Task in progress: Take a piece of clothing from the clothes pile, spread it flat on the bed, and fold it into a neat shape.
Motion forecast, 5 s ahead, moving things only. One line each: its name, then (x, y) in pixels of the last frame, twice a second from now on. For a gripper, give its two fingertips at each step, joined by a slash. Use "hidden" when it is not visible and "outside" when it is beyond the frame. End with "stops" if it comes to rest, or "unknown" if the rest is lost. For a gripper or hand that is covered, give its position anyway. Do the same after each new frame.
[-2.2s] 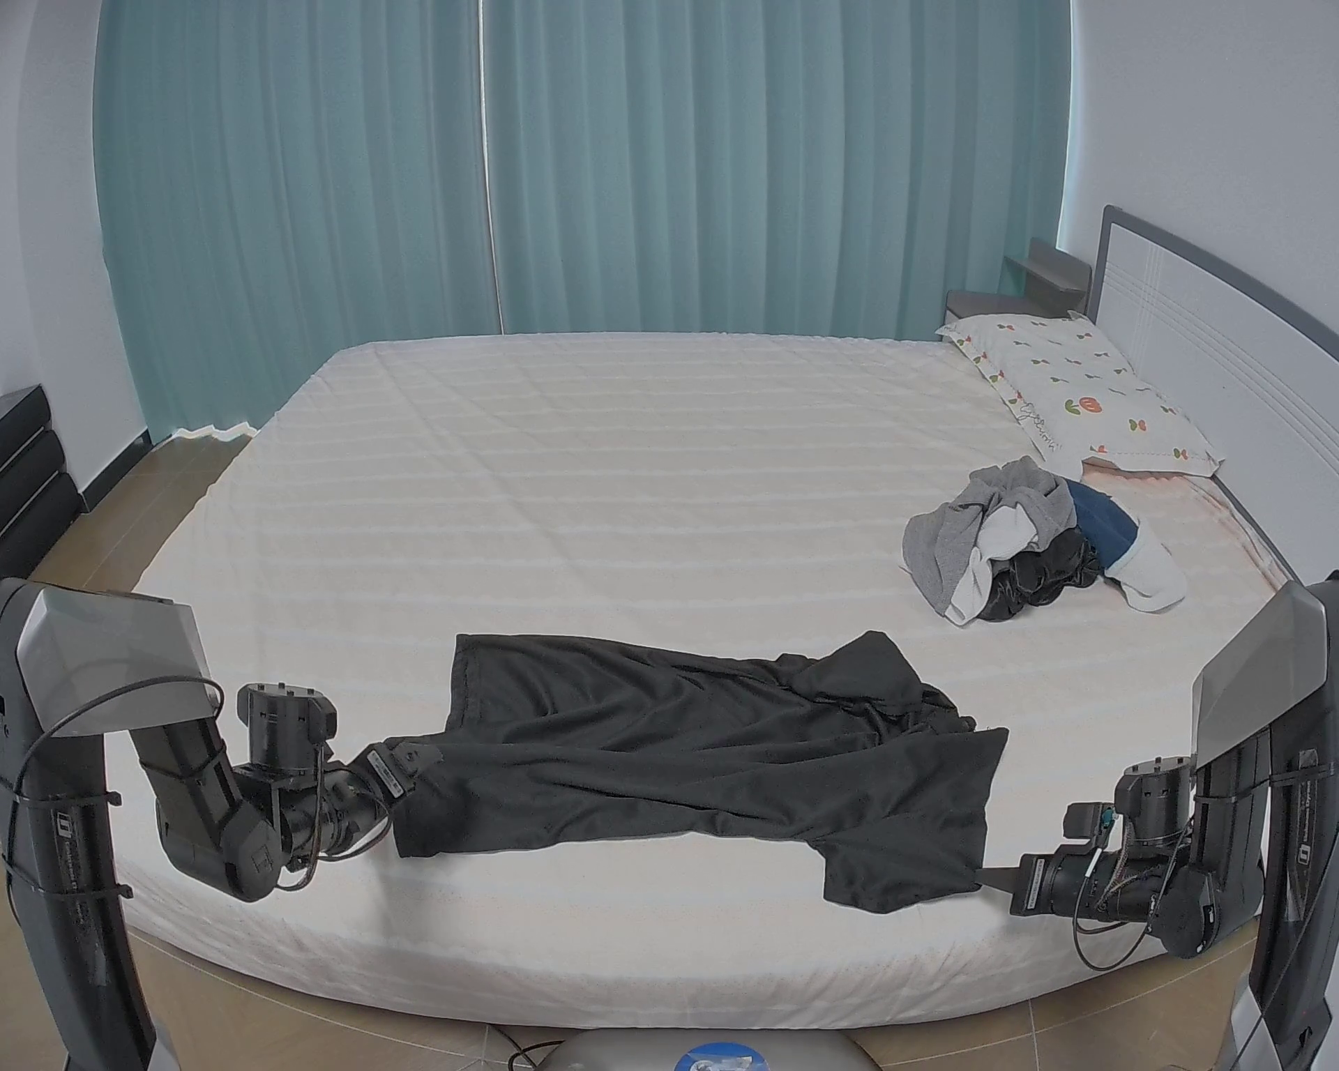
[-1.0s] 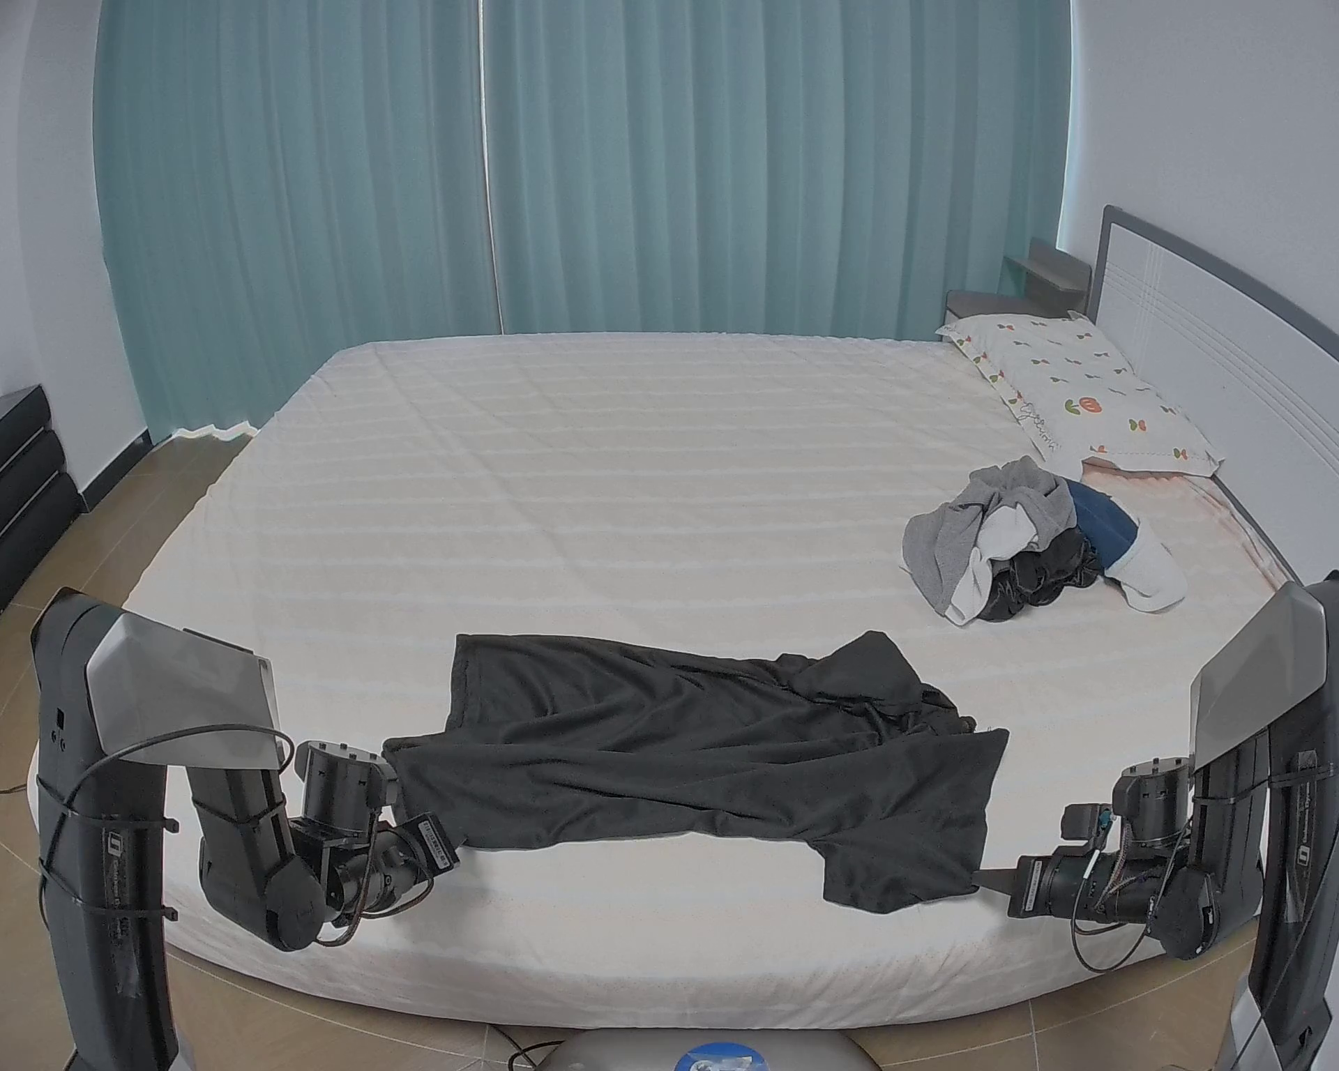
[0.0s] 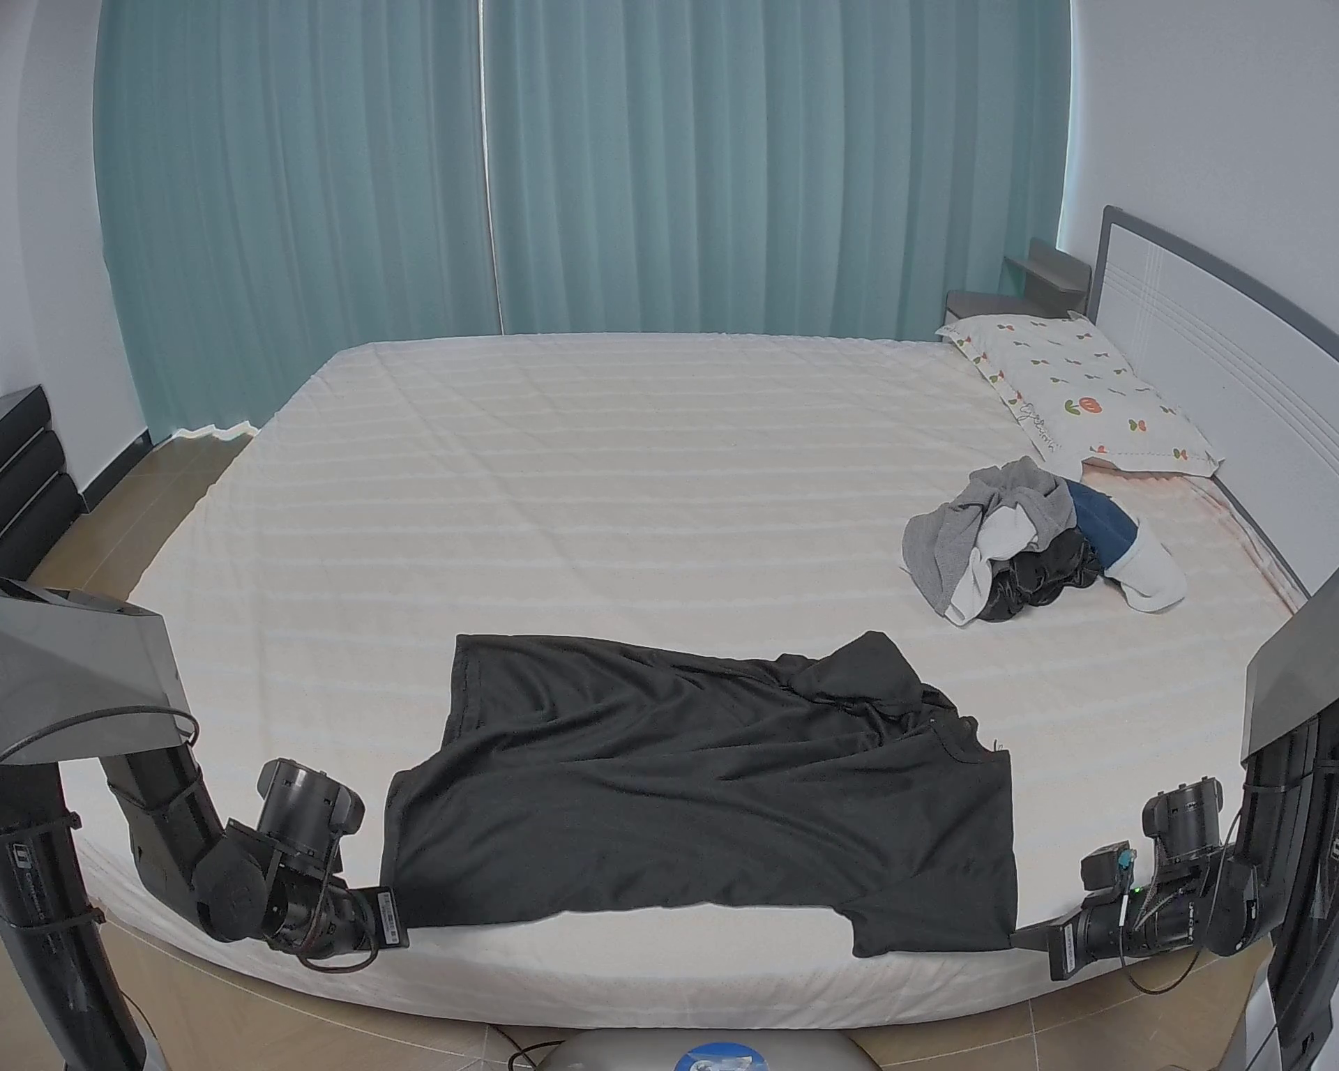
black T-shirt: (718, 789) (713, 798) (709, 807) (709, 807) (713, 809) (727, 823) (730, 839) (730, 845) (735, 840) (742, 832) (749, 824)
robot's left gripper: (383, 929)/(388, 928) (372, 968)/(377, 968) (343, 943)/(435, 943) (366, 880)/(447, 850) (374, 854)/(447, 808) (381, 855)/(453, 808) (387, 865)/(459, 816) stops
robot's right gripper: (1016, 933)/(1019, 931) (1030, 944)/(1033, 942) (999, 923)/(1066, 885) (978, 816)/(1036, 831) (948, 753)/(996, 788) (949, 733)/(1001, 771) (933, 692)/(988, 733) (904, 670)/(965, 705) (935, 635)/(938, 637) (939, 483)/(942, 485) (895, 547)/(943, 574)

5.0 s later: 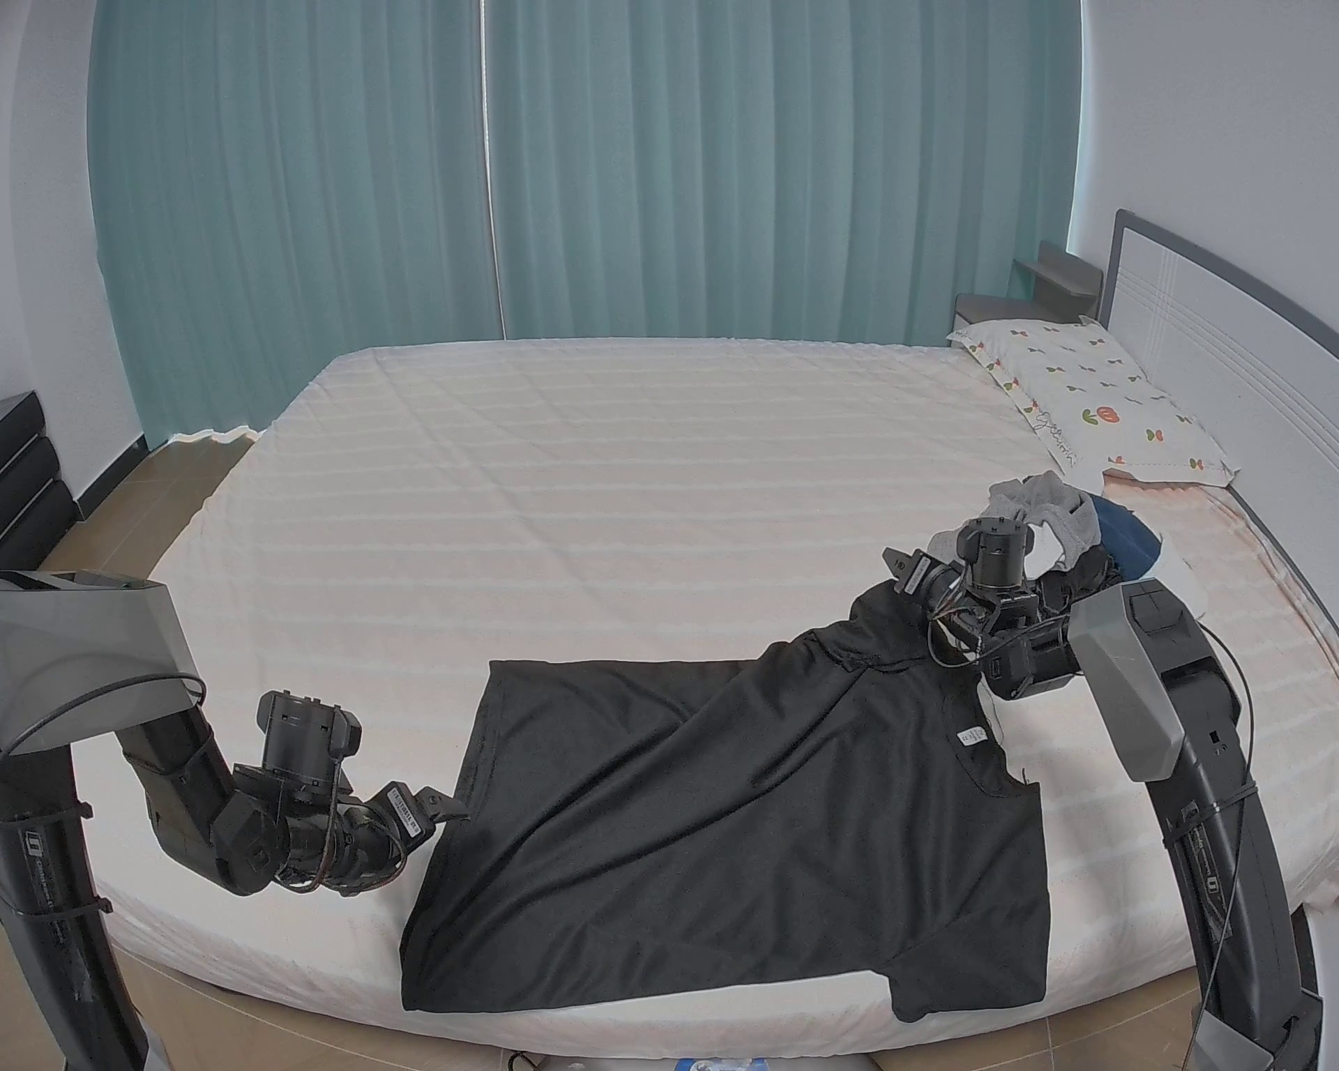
black T-shirt: (749, 824) (749, 824) (749, 824) (749, 824) (749, 824) (749, 824) (748, 824) (742, 822) (734, 818) (726, 815) (721, 812)
robot's left gripper: (396, 864)/(465, 811) (399, 852)/(463, 793) (414, 757)/(469, 685) (454, 671)/(500, 599) (464, 687)/(517, 627) (470, 709)/(531, 659) (488, 695)/(505, 683) (469, 672)/(472, 669) (436, 669)/(439, 666) (411, 665)/(413, 661) (395, 652)/(398, 649)
robot's right gripper: (895, 547)/(943, 574) (926, 612)/(982, 653) (951, 685)/(996, 741) (976, 711)/(1004, 774) (974, 729)/(1003, 791) stops

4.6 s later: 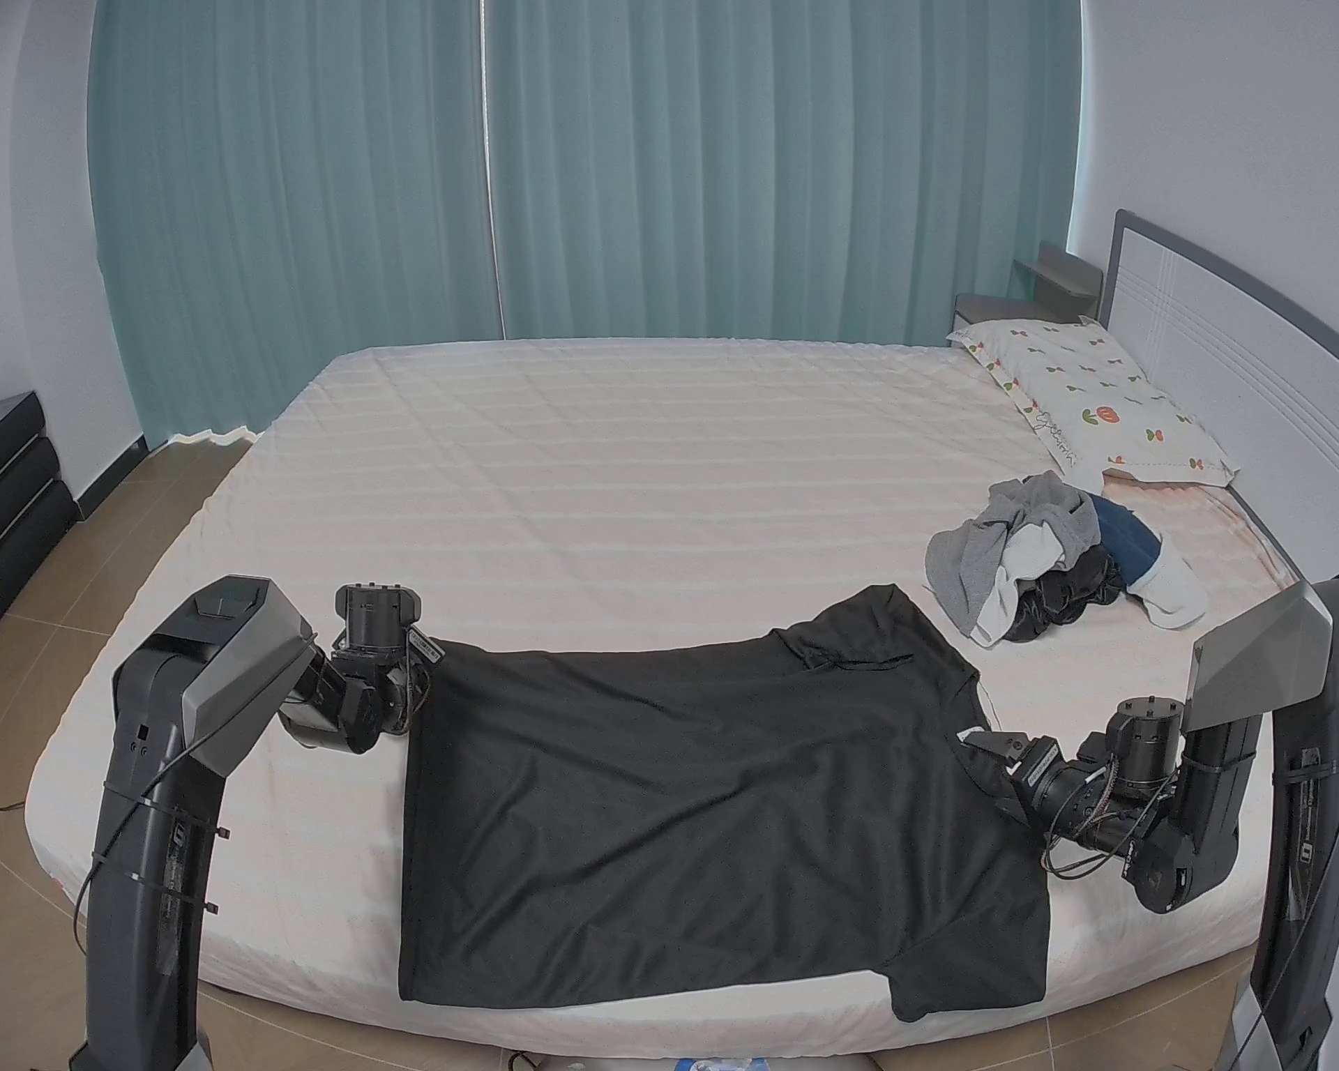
robot's left gripper: (406, 664)/(408, 660) (393, 648)/(395, 645) (389, 648)/(391, 645) (391, 650)/(393, 646) (391, 653)/(393, 650) (391, 655)/(393, 651) (392, 654)/(394, 650) (396, 646)/(398, 643) (405, 652)/(408, 648) (422, 655)/(425, 651) (418, 681)/(457, 628)
robot's right gripper: (971, 733)/(1001, 794) (975, 728)/(1004, 789) (971, 731)/(1001, 792) (994, 674)/(1019, 735) (959, 631)/(997, 683) (936, 633)/(981, 679) (971, 647)/(974, 650) (991, 620)/(994, 623) (987, 630)/(990, 633) (968, 612)/(1007, 661) (971, 612)/(1010, 663)

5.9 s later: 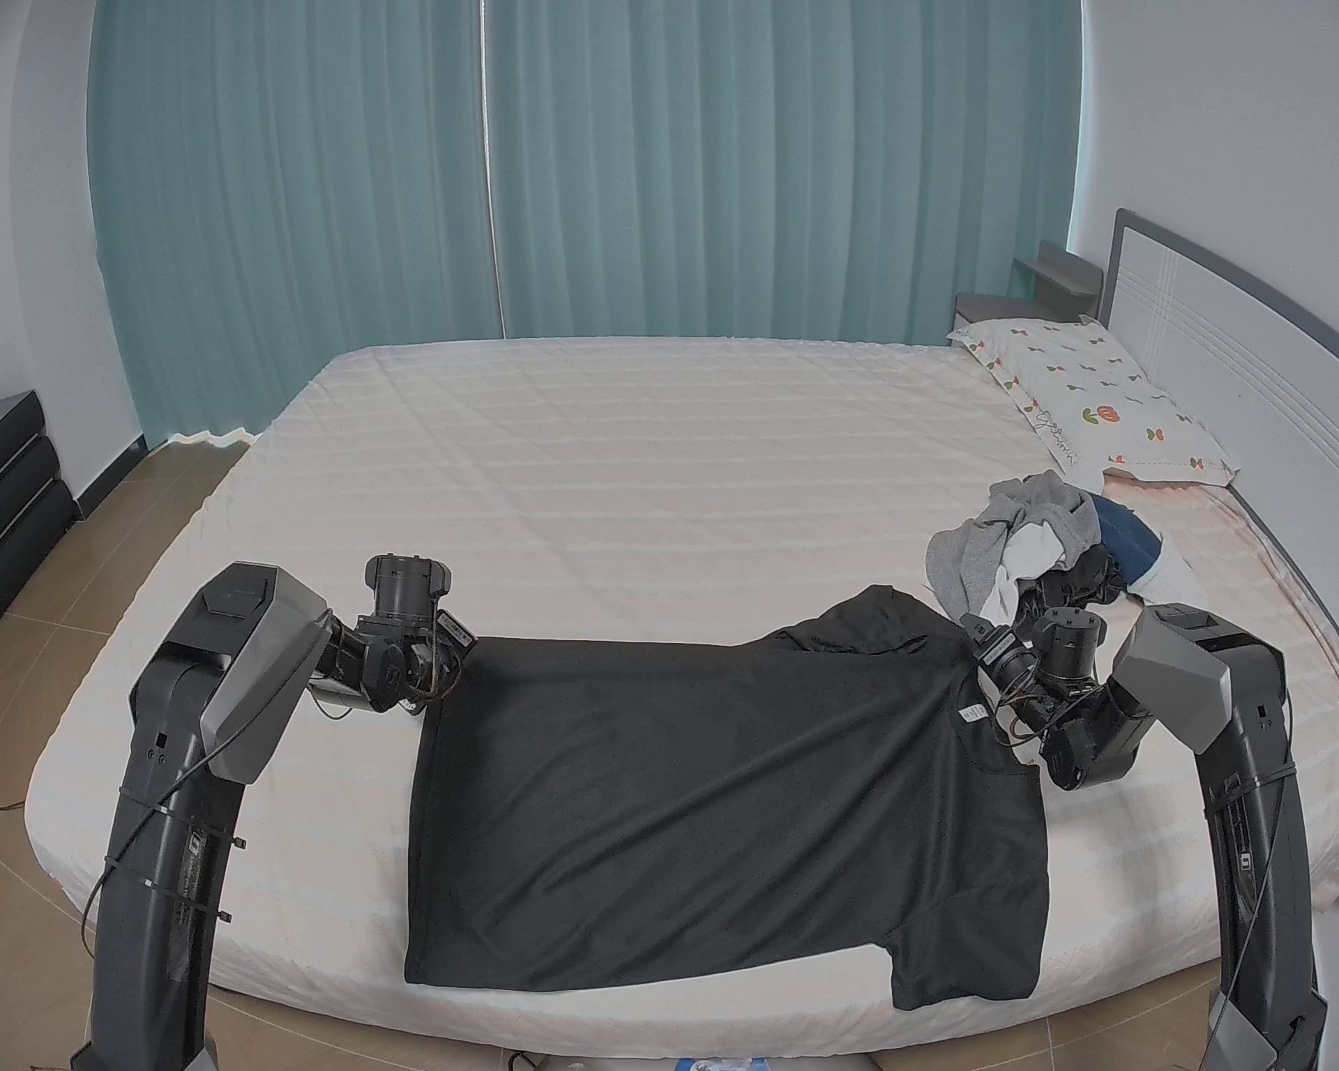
black T-shirt: (732, 799) (732, 799) (732, 799) (732, 799) (733, 799) (733, 799) (734, 799) (734, 799) (734, 799) (734, 780) (732, 749)
robot's left gripper: (448, 659)/(450, 656) (438, 651)/(440, 647) (420, 688)/(467, 628) (449, 667)/(451, 664) (440, 648)/(442, 644) (436, 649)/(438, 645) (411, 687)/(454, 623) (405, 688)/(448, 615) (388, 781)/(444, 705) (404, 865)/(458, 786) (406, 906)/(467, 838)
robot's right gripper: (971, 613)/(1009, 664) (971, 613)/(1009, 664) (971, 613)/(1009, 664) (971, 613)/(1009, 664) (971, 613)/(1009, 664) (973, 612)/(1011, 663) (997, 613)/(1035, 666) (1000, 639)/(1045, 689) (1004, 720)/(1054, 764) (992, 818)/(1040, 860) (990, 837)/(1040, 876)

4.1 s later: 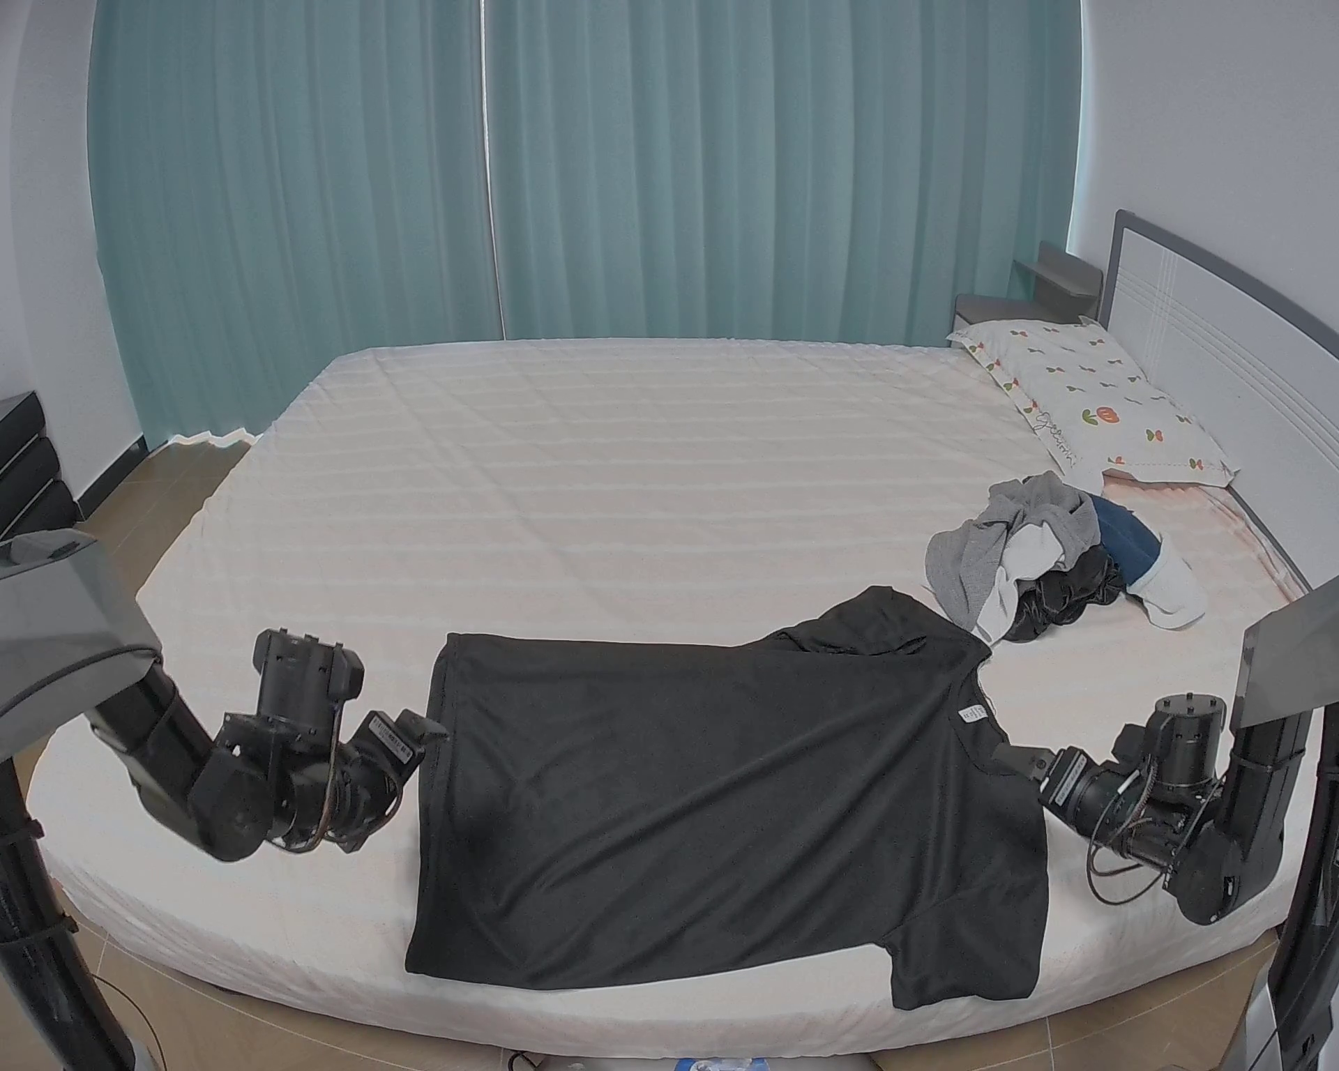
black T-shirt: (734, 799) (734, 775) (732, 748) (732, 744) (732, 743) (732, 743) (731, 743) (730, 745) (728, 751) (727, 759) (726, 764)
robot's left gripper: (386, 811)/(443, 734) (406, 880)/(460, 803) (405, 913)/(470, 850) (419, 904)/(493, 853) (442, 890)/(456, 880) (429, 895)/(433, 892) (429, 894)/(433, 891) (418, 892)/(422, 889) (394, 889)/(398, 886) (386, 923)/(391, 921) (393, 921)/(397, 919)
robot's right gripper: (1002, 745)/(1053, 788) (991, 825)/(1039, 866) (990, 839)/(1040, 878) (988, 847)/(1038, 885) (990, 847)/(1041, 885) (996, 870)/(1053, 896) (973, 866)/(1026, 888) (1011, 897)/(1015, 899) (1020, 929)/(1023, 930) (1025, 946)/(1029, 947) (1026, 934)/(1034, 935)

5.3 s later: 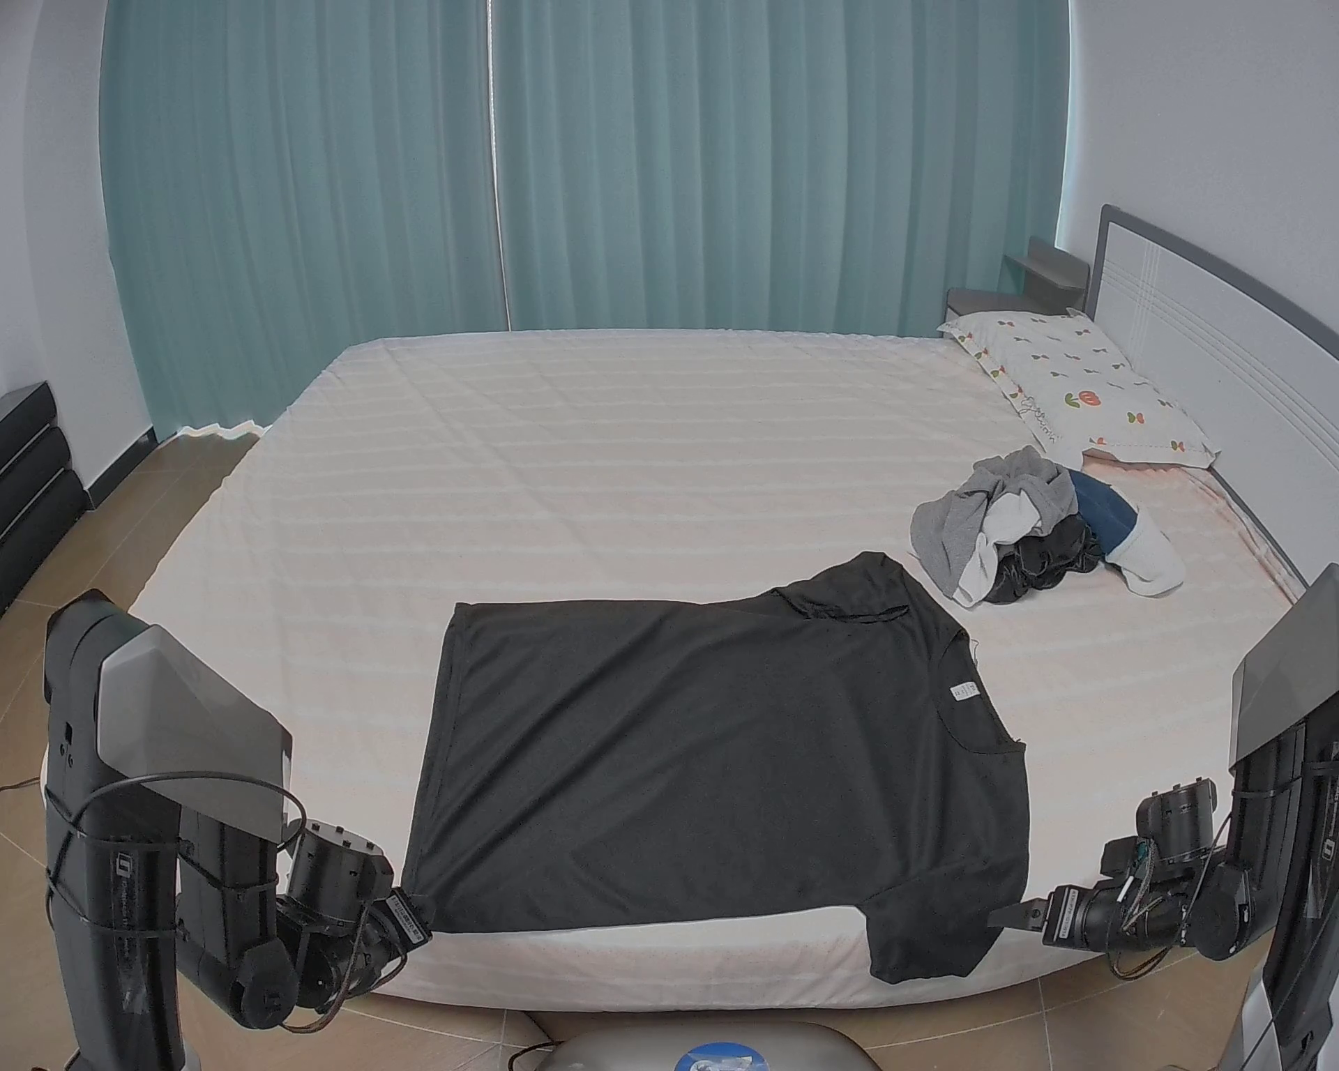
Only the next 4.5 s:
black T-shirt: (726, 764) (726, 764) (727, 796) (728, 817) (728, 821) stops
robot's left gripper: (368, 935)/(428, 904) (362, 900)/(434, 852) (364, 888)/(426, 830) (368, 893)/(431, 836) (380, 890)/(435, 825) stops
robot's right gripper: (996, 915)/(1060, 927) (1001, 843)/(1052, 875) (987, 825)/(1034, 865) (979, 836)/(1027, 876) (964, 757)/(1010, 803) (919, 682)/(969, 730) (885, 637)/(937, 685) (878, 633)/(909, 661) (890, 571)/(892, 574) (870, 540)/(893, 560)

